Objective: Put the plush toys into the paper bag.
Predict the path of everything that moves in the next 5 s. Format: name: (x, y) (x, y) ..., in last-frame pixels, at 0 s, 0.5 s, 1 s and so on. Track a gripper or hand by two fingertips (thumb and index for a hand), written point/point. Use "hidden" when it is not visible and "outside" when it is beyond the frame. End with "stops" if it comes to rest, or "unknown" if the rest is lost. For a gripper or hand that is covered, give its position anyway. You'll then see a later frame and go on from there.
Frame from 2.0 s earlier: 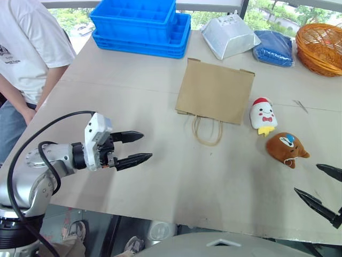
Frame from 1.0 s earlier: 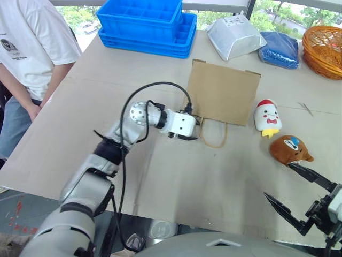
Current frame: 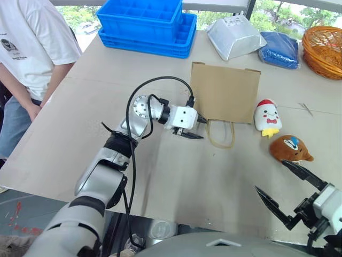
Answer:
brown paper bag: (225, 94) (221, 95) (215, 91) (194, 103) (189, 99) (191, 94) (193, 94) (192, 94) (188, 95) (186, 96) (185, 97)
white plush toy with red cap: (268, 118) (266, 117) (263, 115) (266, 117) (263, 116) (264, 116) (260, 112) (239, 105) (191, 111) (190, 118) (183, 112)
left gripper: (207, 122)/(204, 138) (213, 123)/(213, 125) (211, 77)/(211, 78) (214, 64)/(215, 66) (190, 67)/(191, 69) (191, 78)/(192, 80) (193, 78)/(194, 80) (194, 80)/(194, 82) (192, 87)/(192, 89) stops
right gripper: (281, 161)/(254, 186) (282, 158)/(254, 182) (238, 111)/(236, 114) (193, 109)/(191, 112) (217, 109)/(207, 121) (249, 93)/(231, 114) (255, 101)/(245, 115) (233, 99)/(227, 107) (182, 103)/(176, 113) (201, 98)/(193, 123) (190, 101)/(186, 114)
hand on the left: (42, 110)/(38, 122) (39, 112)/(35, 124) (35, 114)/(31, 126) (38, 112)/(34, 124) (35, 114)/(31, 126) (36, 114)/(32, 126) (36, 113)/(33, 126) (35, 114)/(32, 126) (36, 113)/(33, 125) (31, 117)/(27, 127) outside
hand on the right: outside outside outside outside outside outside outside outside outside (26, 111)/(28, 123) (12, 112)/(16, 125)

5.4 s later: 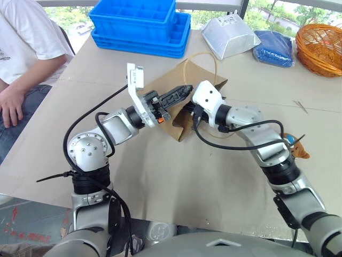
brown paper bag: (184, 98) (182, 98) (182, 98) (182, 97) (179, 97) (176, 97) (173, 96) (174, 97) (172, 98) (173, 99) (175, 98)
white plush toy with red cap: (178, 107) (172, 104) (171, 103) (171, 102) hidden hidden hidden hidden hidden hidden hidden
brown bear plush toy: (286, 149) (286, 149) (285, 148) (283, 147) (249, 123) (221, 114) (216, 109) (198, 113) (183, 111) (176, 110) (174, 110)
left gripper: (192, 86)/(193, 88) (190, 86)/(190, 88) (189, 87)/(190, 89) (189, 88)/(189, 90) (188, 86)/(189, 88) (186, 86)/(187, 88) (183, 83)/(184, 85) (187, 85)/(188, 87) (187, 89)/(188, 91) (184, 89)/(185, 91) (182, 89)/(183, 91)
right gripper: (181, 103)/(180, 106) (206, 114)/(204, 117) (243, 126)/(241, 129) (279, 138)/(278, 142) (250, 113)/(246, 120) (225, 104)/(218, 113) (221, 104)/(214, 111) (202, 107)/(198, 112) (185, 101)/(181, 107) (187, 102)/(180, 113) (235, 100)/(221, 110)

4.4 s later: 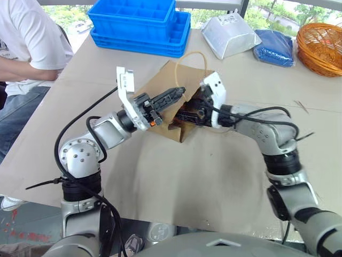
brown paper bag: (173, 100) (175, 98) (177, 99) (184, 102) (202, 105) (226, 107) (229, 111) (226, 118) (223, 125) stops
brown bear plush toy: (176, 110) (174, 110) (175, 111) (181, 110) (195, 111) (213, 114) (214, 119) (210, 125) (205, 130) stops
left gripper: (185, 88)/(185, 90) (183, 89)/(183, 91) (185, 92)/(186, 94) (186, 79)/(187, 81) (192, 68)/(193, 70) (204, 66)/(204, 68) (199, 73)/(200, 78) (185, 87)/(187, 96) (171, 101)/(174, 115) (179, 115)/(180, 136) (183, 123)/(184, 150)
right gripper: (177, 102)/(172, 114) (225, 101)/(213, 111) (233, 116)/(225, 121) (238, 107)/(236, 109) (241, 84)/(239, 86) (233, 68)/(231, 70) (237, 81)/(234, 85) (244, 111)/(241, 118) (252, 141)/(247, 150) (226, 155)/(225, 160) (203, 147)/(202, 152)

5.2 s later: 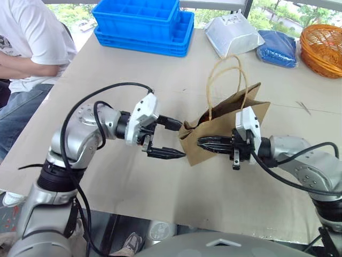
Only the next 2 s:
brown paper bag: (222, 126) (221, 124) (220, 121) (217, 116) (216, 120)
left gripper: (185, 127)/(186, 155) (186, 122)/(190, 146) (187, 116)/(193, 134) (187, 117)/(189, 120) (185, 115)/(187, 118)
right gripper: (198, 140)/(197, 144) (207, 135)/(206, 139) (222, 130)/(221, 134) (238, 137)/(236, 141) (250, 148)/(245, 154)

